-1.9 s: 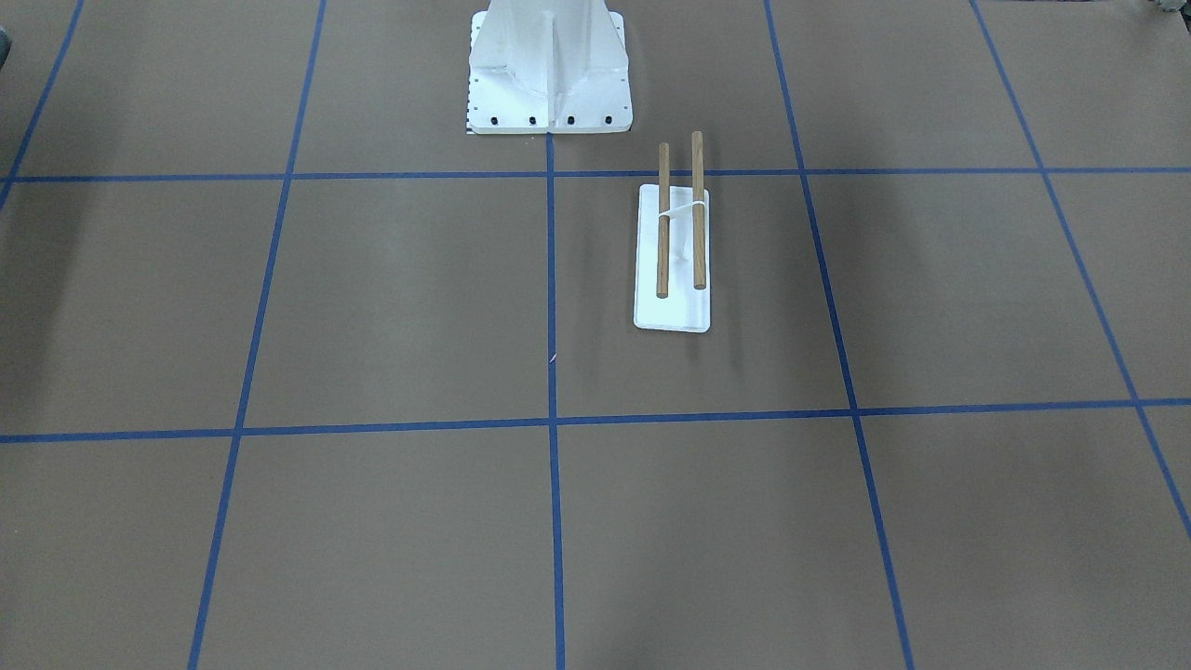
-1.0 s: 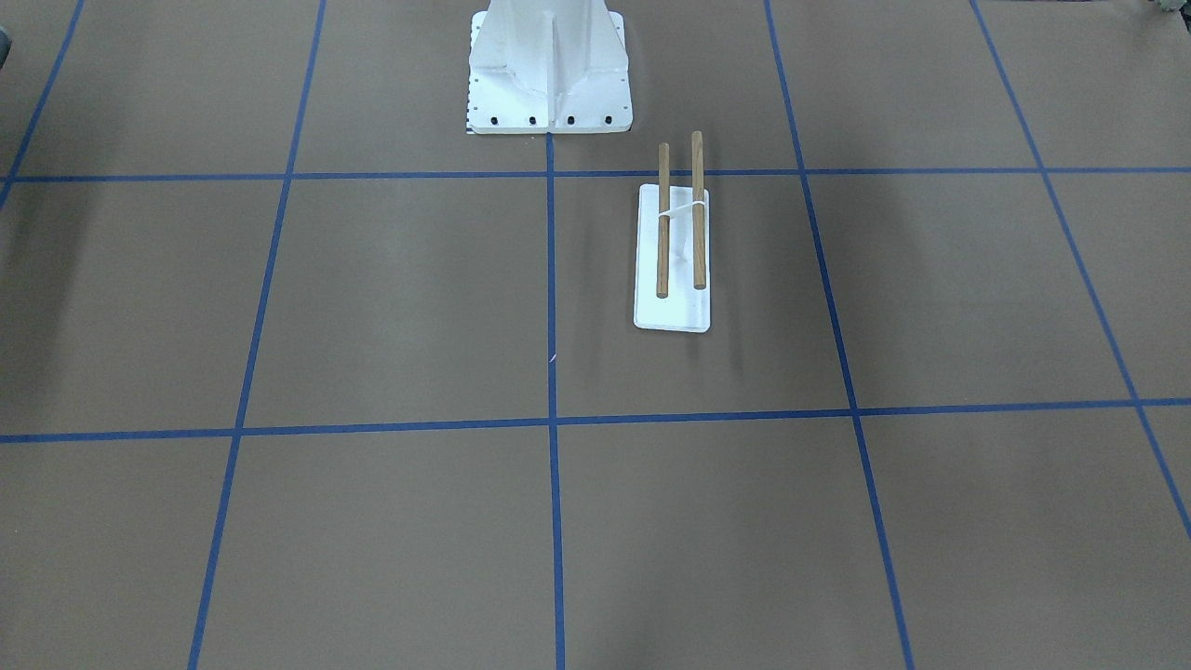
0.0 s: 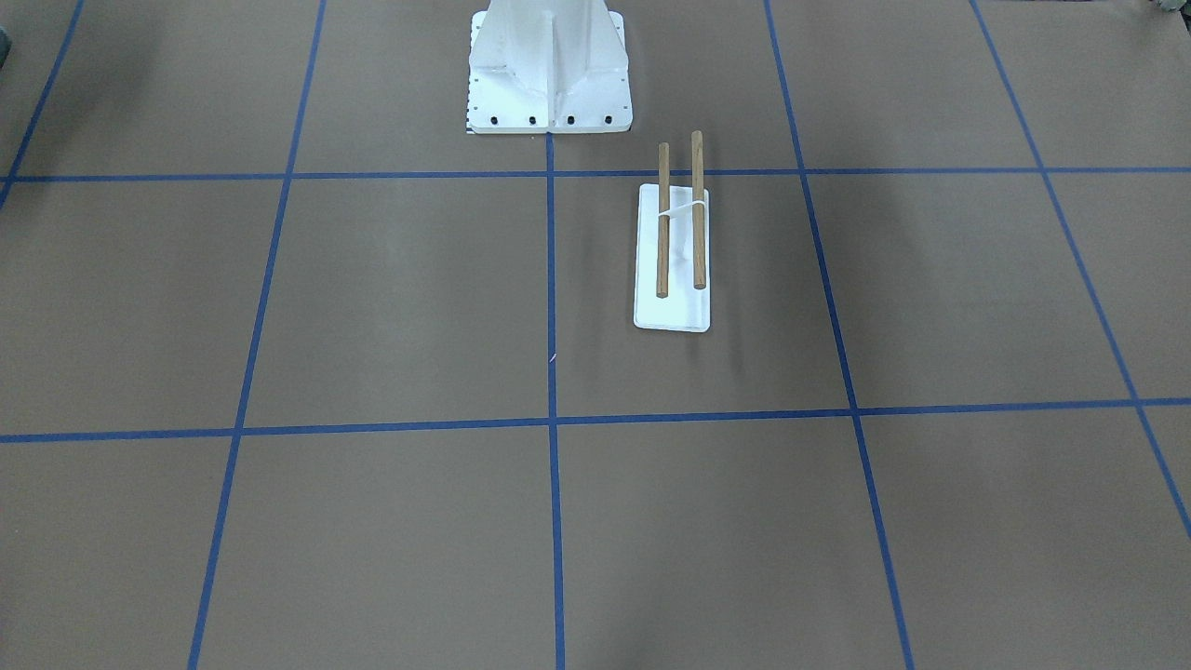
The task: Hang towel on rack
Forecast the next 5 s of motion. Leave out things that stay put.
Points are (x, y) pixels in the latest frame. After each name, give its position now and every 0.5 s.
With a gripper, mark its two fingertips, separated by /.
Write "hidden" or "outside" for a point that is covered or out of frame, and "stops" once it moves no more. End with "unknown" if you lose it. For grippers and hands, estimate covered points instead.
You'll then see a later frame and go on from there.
grey and blue towel: hidden hidden hidden hidden hidden hidden hidden hidden (11, 367) (139, 360) (321, 353)
robot's right gripper: outside outside outside outside outside outside outside outside outside (63, 340)/(61, 342) (299, 306)/(298, 307)

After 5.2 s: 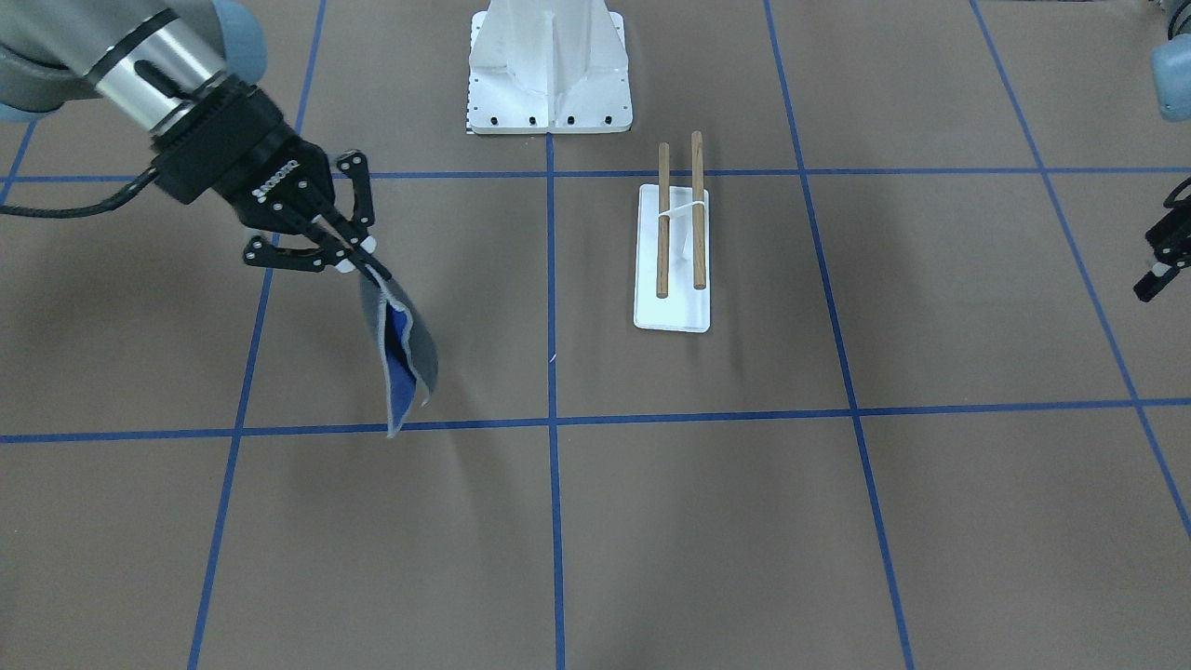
grey and blue towel: (400, 350) (491, 313) (576, 279) (587, 276) (599, 273) (602, 272) (600, 272) (600, 272) (608, 271) (616, 270) (626, 268)
robot's left gripper: outside/(1140, 299) (1018, 318)/(964, 313) (810, 278)/(756, 282) (709, 244)/(654, 245) (673, 233)/(629, 232) (650, 231)/(609, 228) (626, 229)/(619, 229) (624, 230)/(623, 230) (626, 231)/(625, 231) (630, 228)/(629, 228) (641, 201)/(640, 201)
robot's right gripper: (386, 279)/(384, 281) (541, 228)/(539, 230) (595, 213)/(593, 214) (619, 207)/(617, 208) (626, 202)/(625, 203) (625, 202)/(624, 204) (625, 203)/(623, 204) (624, 201)/(623, 203) (636, 168)/(594, 202) (605, 171)/(531, 225) (452, 253)/(368, 297)

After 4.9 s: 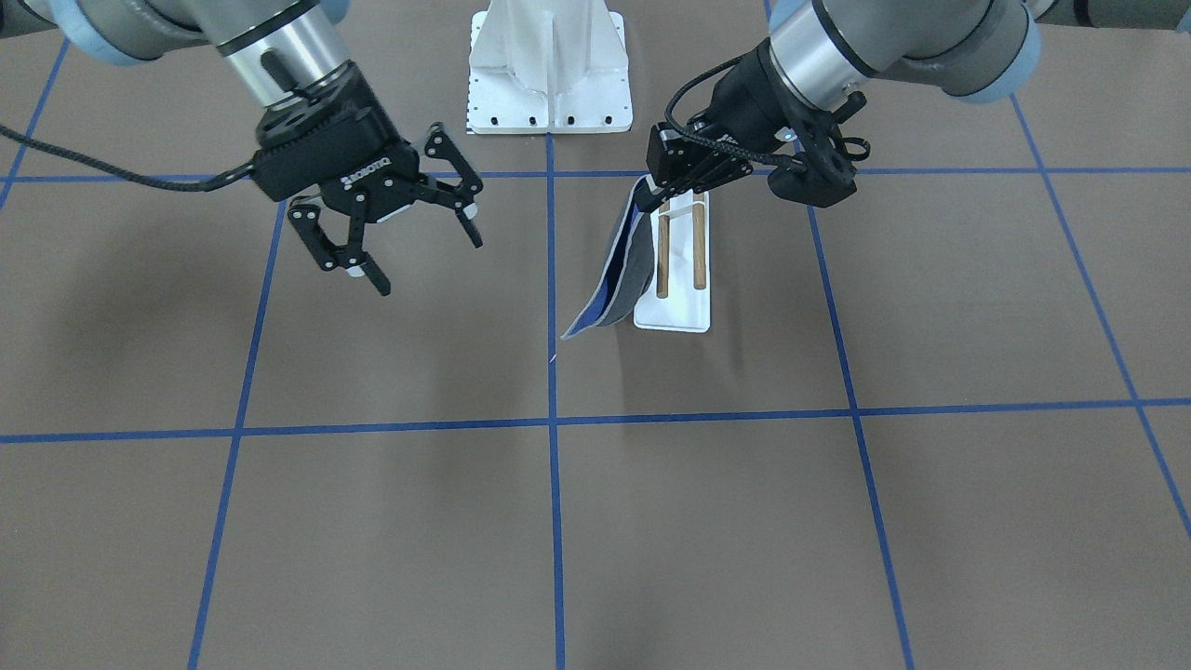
grey and blue towel: (623, 270) (646, 257) (668, 244) (691, 238) (709, 250) (697, 250) (685, 251) stops
robot's left gripper: (640, 206)/(639, 206) (656, 166)/(655, 166) (703, 170)/(702, 169) (785, 203)/(784, 203) (826, 243)/(825, 243) (861, 275)/(831, 269) (958, 310)/(896, 296) outside/(1108, 304) outside outside outside
robot's right gripper: (479, 243)/(396, 288) (292, 330)/(206, 362) (138, 390)/(44, 421) outside outside outside outside outside outside stops

